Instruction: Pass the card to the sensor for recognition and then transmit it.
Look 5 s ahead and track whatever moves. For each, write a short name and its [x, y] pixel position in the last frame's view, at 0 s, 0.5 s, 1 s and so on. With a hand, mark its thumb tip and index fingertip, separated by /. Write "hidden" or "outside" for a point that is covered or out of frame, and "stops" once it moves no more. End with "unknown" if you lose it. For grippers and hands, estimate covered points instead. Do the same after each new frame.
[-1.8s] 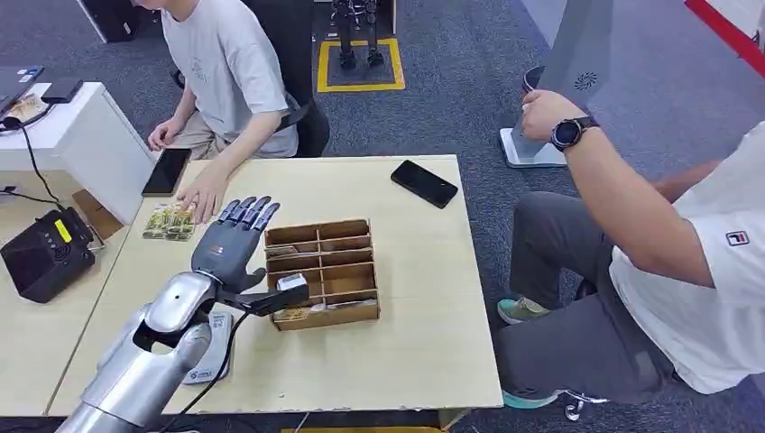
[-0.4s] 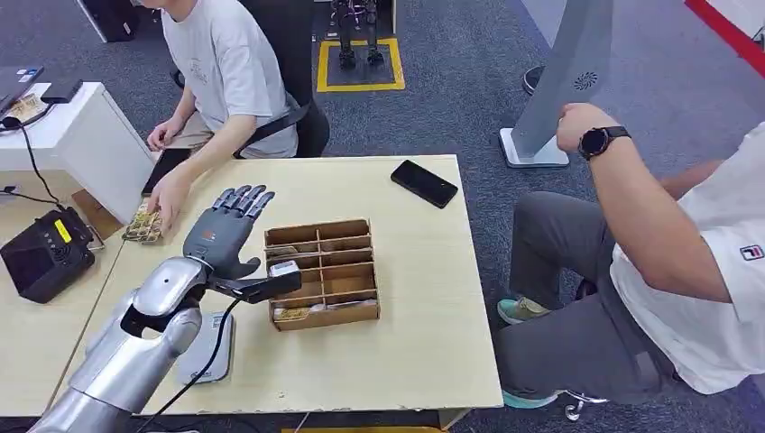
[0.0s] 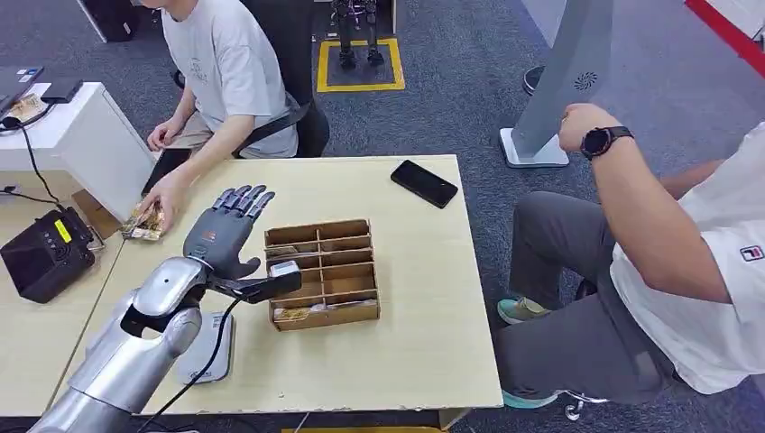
brown cardboard organizer: [322, 274] [322, 274] [322, 274] [322, 274] [322, 274] [322, 276] [320, 279] [314, 285] stops
gold picture card: [290, 315] [290, 315] [290, 315] [290, 315] [290, 315] [290, 316] [287, 318] [278, 323] stops
robot hand: [258, 261]/[273, 193] [273, 277]/[296, 209] [276, 280]/[300, 212] [274, 279]/[296, 211] [271, 278]/[291, 209] [268, 276]/[284, 206] [266, 275]/[280, 205] [268, 275]/[282, 205] [270, 277]/[288, 207] [274, 271]/[287, 216] [278, 264]/[286, 225]
right hand of person across the table: [137, 213]/[139, 224] [142, 211]/[141, 226] [140, 208]/[142, 228] [136, 204]/[144, 231] [166, 210]/[177, 235] [227, 225]/[236, 241] [268, 236]/[278, 245] [268, 239]/[283, 245] [268, 239]/[283, 245] [234, 229]/[243, 239] [198, 218]/[199, 233]
operator's left hand with wristwatch: [573, 108]/[563, 112] [570, 107]/[560, 112] [560, 110]/[550, 116] [548, 114]/[538, 120] [547, 113]/[536, 119] [555, 106]/[544, 113] [561, 103]/[550, 110] [563, 105]/[552, 113] [563, 106]/[552, 115] stops

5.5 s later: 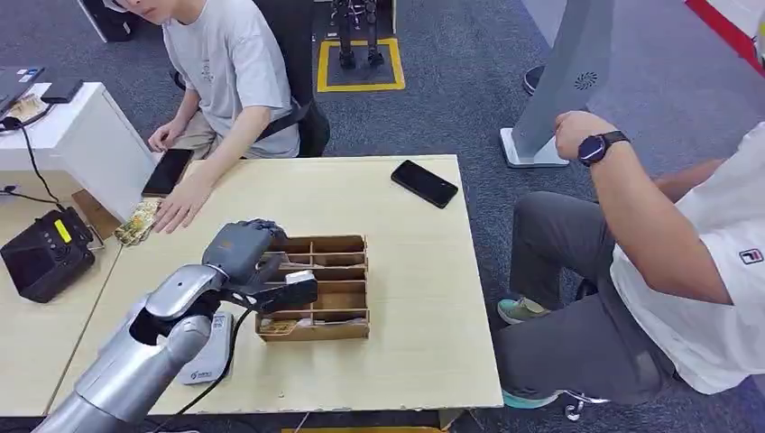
gold picture card: [276, 263] hidden hidden hidden hidden [257, 423] hidden hidden hidden hidden hidden
gold picture card: [136, 225] [136, 225] [136, 225] [136, 225] [136, 225] [136, 225] [136, 225] [140, 225] [196, 222] [278, 239] [278, 275]
white handheld controller: hidden hidden [644, 69] [681, 53] [695, 47] [710, 41] [703, 141] [687, 192] [672, 210] [653, 222] [641, 225]
robot hand: [282, 257]/[285, 236] [281, 257]/[285, 241] [280, 257]/[285, 245] [283, 236]/[289, 228] [287, 209]/[295, 208] [292, 182]/[301, 187] [304, 196]/[320, 171] [294, 308]/[315, 238] [282, 335]/[303, 263] [266, 357]/[289, 289] [264, 363]/[288, 296]
right hand of person across the table: [160, 207]/[153, 226] [160, 206]/[153, 226] [160, 206]/[153, 226] [161, 205]/[154, 225] [161, 204]/[155, 225] [161, 203]/[155, 224] [208, 191]/[197, 212] [147, 208]/[150, 226] [200, 205]/[200, 221] [286, 221]/[287, 236] [280, 260]/[289, 274]
operator's left hand with wristwatch: [567, 115]/[556, 122] [592, 88]/[578, 95] [637, 54]/[619, 62] [674, 37]/[654, 45] [688, 30]/[668, 38] [703, 24]/[681, 31] [697, 123]/[673, 127] [680, 175]/[654, 177] [667, 195]/[643, 198] [649, 208]/[625, 212] [635, 212]/[612, 216]
operator's right hand: outside outside [601, 196]/[604, 206] [599, 194]/[601, 205] [598, 192]/[599, 204] [596, 190]/[598, 203] [596, 193]/[599, 205] [587, 191]/[588, 205] [582, 191]/[583, 206] stops

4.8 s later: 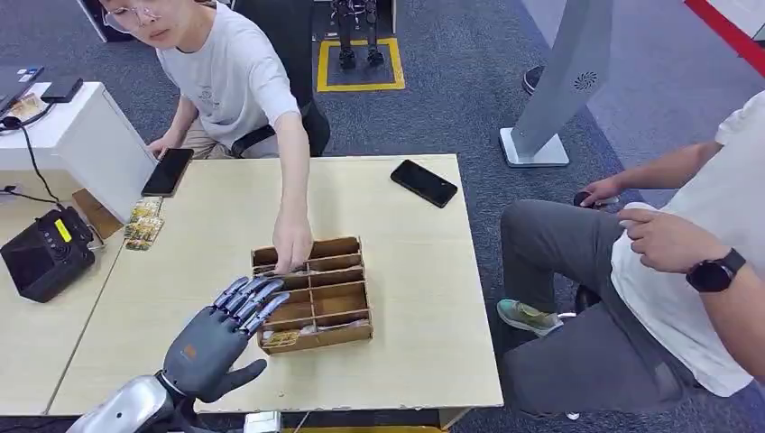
white handheld controller: [647, 224] [634, 227] [627, 225] [620, 220] [617, 222] [614, 226] stops
robot hand: [264, 362]/[288, 295] [265, 365]/[289, 298] [268, 371]/[294, 305] [277, 372]/[302, 306] [282, 367]/[305, 300] stops
right hand of person across the table: [279, 260]/[285, 272] [271, 252]/[280, 267] [226, 217]/[229, 234] [226, 225]/[232, 244] stops
operator's left hand with wristwatch: [641, 211]/[617, 214] [629, 214]/[606, 219] [623, 212]/[600, 217] [616, 207]/[594, 212] [613, 209]/[591, 214] [610, 214]/[587, 219] [610, 214]/[588, 218] [611, 213]/[589, 218] [611, 214]/[588, 220] [609, 216]/[586, 222] [607, 217]/[584, 224]

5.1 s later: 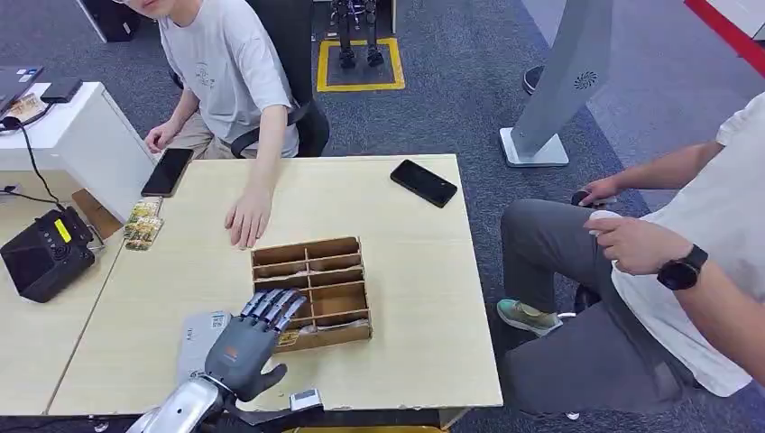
brown cardboard organizer: [311, 294] [311, 294] [311, 294] [311, 294] [311, 294] [311, 294] [311, 294] [310, 298] [306, 311] stops
gold picture card: [281, 340] [281, 340] [281, 340] [281, 340] [281, 340] [281, 340] [281, 340] [281, 340] [280, 340] [281, 341] [196, 269]
gold picture card: [277, 278] [277, 278] [277, 278] [277, 278] [277, 278] [277, 278] [277, 278] [276, 281] [270, 294] stops
robot hand: [285, 367]/[305, 299] [286, 367]/[304, 298] [286, 367]/[302, 298] [285, 367]/[301, 297] [282, 368]/[299, 297] [282, 366]/[298, 297] [282, 364]/[297, 297] [282, 358]/[294, 303] [280, 341]/[285, 327] [281, 342]/[285, 327] [198, 271]/[197, 254]

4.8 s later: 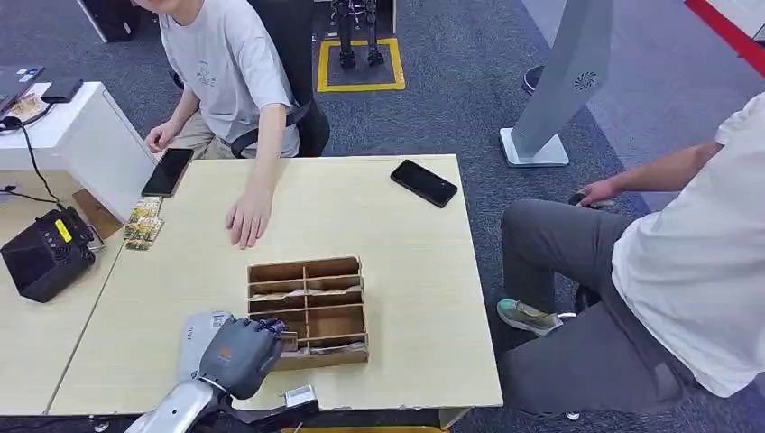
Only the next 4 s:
gold picture card: [281, 341] [69, 160] hidden hidden [50, 153] [59, 164] [130, 197] [136, 222] [128, 228]
white handheld controller: hidden hidden [562, 211] [549, 213] [541, 216] [551, 224] [601, 322] hidden hidden
robot hand: [281, 342]/[286, 328] [74, 165]/[63, 142] outside outside [44, 155]/[38, 131] [51, 161]/[50, 140] [63, 176]/[65, 133] [69, 183]/[53, 115] outside
left hand of person across the table: [167, 142]/[157, 151] [164, 142]/[153, 151] [164, 142]/[153, 151] [164, 142]/[153, 151] [164, 142]/[153, 152] [164, 142]/[153, 151] [161, 139]/[149, 147] [2, 26]/[0, 36] outside
right hand of person across the table: [228, 225]/[233, 244] [224, 225]/[229, 243] [226, 225]/[229, 243] [137, 176]/[144, 200] [65, 144]/[74, 169] [62, 175]/[66, 187] [119, 191]/[127, 203] [133, 209]/[133, 222] [129, 210]/[128, 230]
operator's left hand with wristwatch: outside outside [562, 191]/[527, 213] [549, 193]/[514, 215] [540, 196]/[504, 217] [547, 203]/[508, 222] [594, 286]/[551, 319] outside outside

